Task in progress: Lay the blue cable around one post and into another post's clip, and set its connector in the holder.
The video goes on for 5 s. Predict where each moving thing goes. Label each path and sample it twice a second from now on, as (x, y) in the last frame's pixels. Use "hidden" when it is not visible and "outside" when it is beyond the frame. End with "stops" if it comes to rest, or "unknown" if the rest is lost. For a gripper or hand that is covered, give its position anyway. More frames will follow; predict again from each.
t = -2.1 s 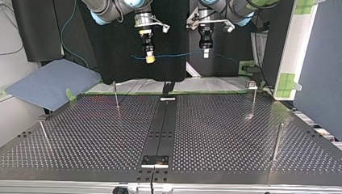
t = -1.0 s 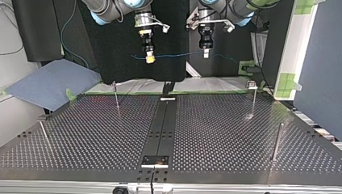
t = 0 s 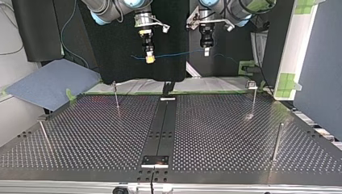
blue cable: (181, 54) (182, 53) (189, 46) (189, 45) (187, 51) (190, 61) (198, 70) (206, 78) (217, 86) (227, 93) (236, 99)
robot's left gripper: (206, 55) (207, 53) (207, 53) (207, 50) (209, 48) (213, 59) (227, 69) (241, 77) (257, 85) (272, 93) (284, 104)
robot's right gripper: (150, 59) (152, 59) (165, 47) (166, 47) (160, 56) (159, 68) (162, 77) (169, 85) (175, 93) (180, 99) (185, 102)

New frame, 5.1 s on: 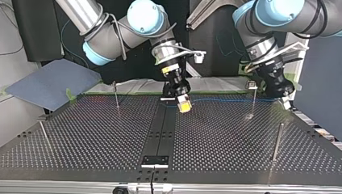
blue cable: (237, 100) (243, 109) (249, 117) (255, 123) (257, 129) (253, 131) (247, 128) (238, 129) (233, 123) (229, 119) (227, 116)
robot's left gripper: (287, 107) (304, 124) (311, 132) (330, 139) (332, 148) (316, 150) (308, 146) (295, 140) (292, 138) (286, 136) (288, 136)
robot's right gripper: (185, 104) (191, 110) (192, 116) (199, 120) (200, 126) (198, 127) (194, 122) (188, 117) (182, 108) (179, 103) (177, 99)

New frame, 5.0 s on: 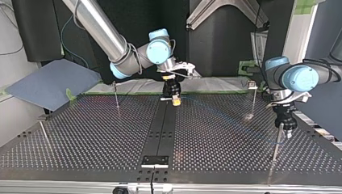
blue cable: (227, 116) (226, 116) (219, 115) (213, 112) (206, 109) (203, 105) (202, 102) (203, 97) (203, 96) (202, 101) (194, 101)
robot's left gripper: (288, 136) (284, 136) (275, 135) (275, 133) stops
robot's right gripper: (177, 99) (177, 99) (171, 94) (156, 90) (141, 83) (134, 74) (127, 59) (122, 48) (115, 49) (106, 59) (96, 63)

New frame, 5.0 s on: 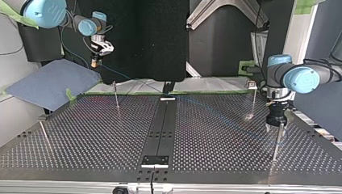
blue cable: (194, 101) (188, 97) (186, 95) (187, 95) (188, 95) (190, 94) (195, 95) (200, 96) (201, 98) (203, 101) (204, 103)
robot's left gripper: (277, 132) (277, 132) (278, 132) (278, 132) (278, 132) (278, 131) (282, 126) (271, 117) (267, 108) (270, 105) (266, 101)
robot's right gripper: (96, 63) (91, 59) (84, 56) (83, 63) (79, 66) (79, 68) (82, 69) (84, 69) stops

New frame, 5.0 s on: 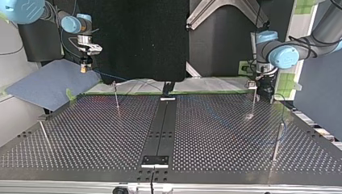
robot's left gripper: (266, 101) (258, 100) (254, 92) (257, 82) (267, 84) (282, 97) (311, 110) (337, 121) (328, 132) (314, 119) (300, 109)

